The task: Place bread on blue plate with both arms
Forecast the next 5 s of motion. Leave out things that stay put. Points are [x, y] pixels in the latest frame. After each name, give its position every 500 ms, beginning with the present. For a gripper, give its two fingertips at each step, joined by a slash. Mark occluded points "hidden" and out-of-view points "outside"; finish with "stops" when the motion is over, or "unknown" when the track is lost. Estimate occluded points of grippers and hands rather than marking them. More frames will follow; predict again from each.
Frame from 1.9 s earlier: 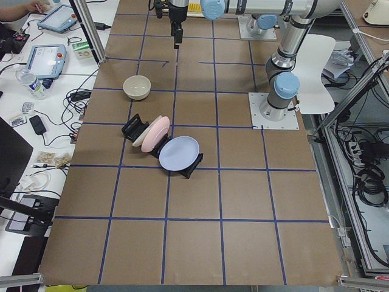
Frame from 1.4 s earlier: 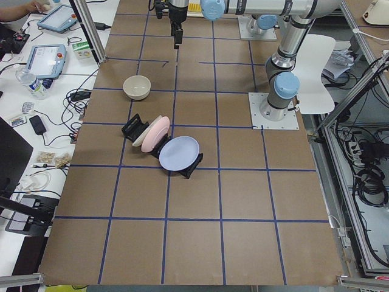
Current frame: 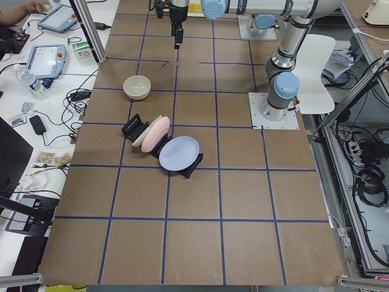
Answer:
robot's left gripper: [177, 49]/[174, 37] [179, 51]/[176, 39] [183, 56]/[179, 45] [180, 77]/[172, 65] [197, 119]/[182, 108] [205, 146]/[188, 137] [202, 158]/[186, 149] [202, 166]/[187, 158] [200, 169]/[189, 163] [193, 165]/[193, 165] [193, 161]/[193, 161]
robot's right gripper: outside outside outside [191, 4]/outside [192, 7]/[192, 1] [193, 10]/[193, 3] [194, 10]/[193, 4] [193, 6]/[193, 4] outside outside outside

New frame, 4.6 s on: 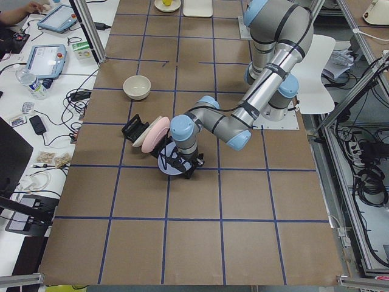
blue plate: [177, 158] [180, 147] [183, 136] [178, 98] [171, 58] [169, 53] [168, 49] [171, 51] [174, 54] [177, 57] [177, 57]
yellow ridged bread: hidden hidden hidden hidden hidden hidden [190, 7] [189, 16] [187, 27] [185, 38] [183, 46]
robot's left gripper: [193, 165]/[193, 165] [194, 159]/[194, 159] [202, 140]/[202, 140] [197, 104]/[197, 104] [179, 67]/[179, 67] [170, 56]/[170, 56] [177, 59]/[177, 59] [183, 65]/[183, 65] [183, 69]/[182, 67] [172, 65]/[167, 52] [167, 50]/[161, 36]
robot's right gripper: outside outside outside outside outside [189, 3]/[189, 3] [190, 9]/[189, 8] [187, 17]/[186, 16] [186, 20]/[186, 19] [180, 37]/[180, 36] [182, 51]/[182, 50]

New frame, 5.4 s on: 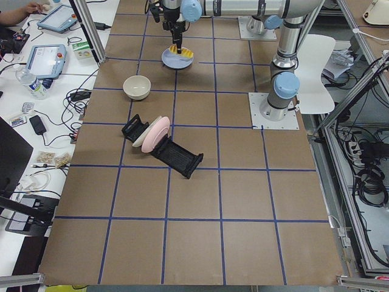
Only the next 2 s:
robot's left gripper: [175, 43]/[169, 31] [183, 44]/[180, 34] [181, 46]/[180, 35] [172, 44]/[172, 32] [172, 42]/[172, 30]
robot's right gripper: [180, 54]/[181, 52] [174, 47]/[176, 41] [172, 30]/[174, 24] [183, 1]/outside [189, 1]/outside

